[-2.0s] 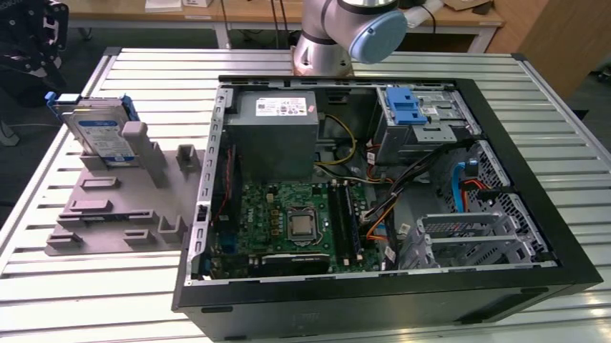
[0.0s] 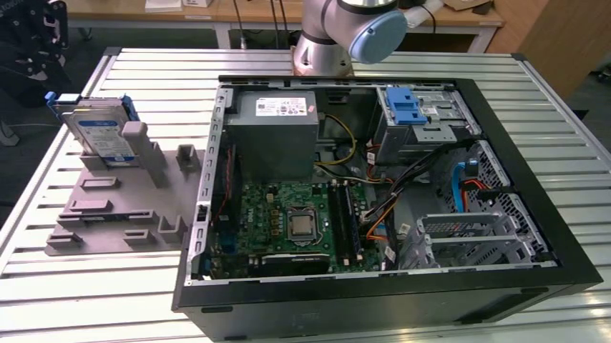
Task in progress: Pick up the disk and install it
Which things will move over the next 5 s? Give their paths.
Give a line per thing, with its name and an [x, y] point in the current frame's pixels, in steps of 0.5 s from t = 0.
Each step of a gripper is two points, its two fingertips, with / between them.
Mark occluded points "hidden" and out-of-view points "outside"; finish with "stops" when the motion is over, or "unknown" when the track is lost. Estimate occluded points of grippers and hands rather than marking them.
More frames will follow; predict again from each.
gripper: [65, 86]/[59, 91] [70, 85]/[59, 94] [73, 84]/[60, 97] [74, 85]/[61, 101] stops

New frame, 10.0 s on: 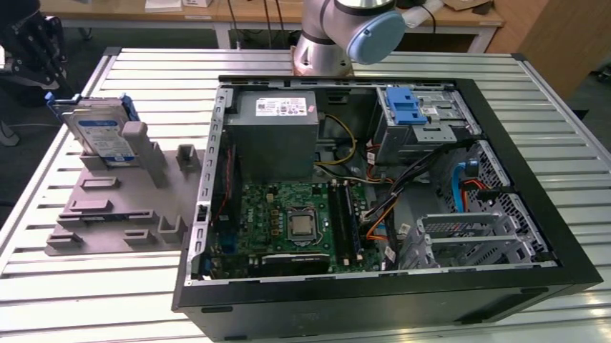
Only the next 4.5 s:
gripper: [68, 99]/[68, 99] [68, 99]/[67, 99] [67, 99]/[67, 99] [67, 98]/[67, 98] [67, 98]/[67, 98] [68, 96]/[66, 100] [70, 93]/[63, 103] [71, 90]/[62, 105] [71, 88]/[60, 106] [73, 83]/[57, 108]

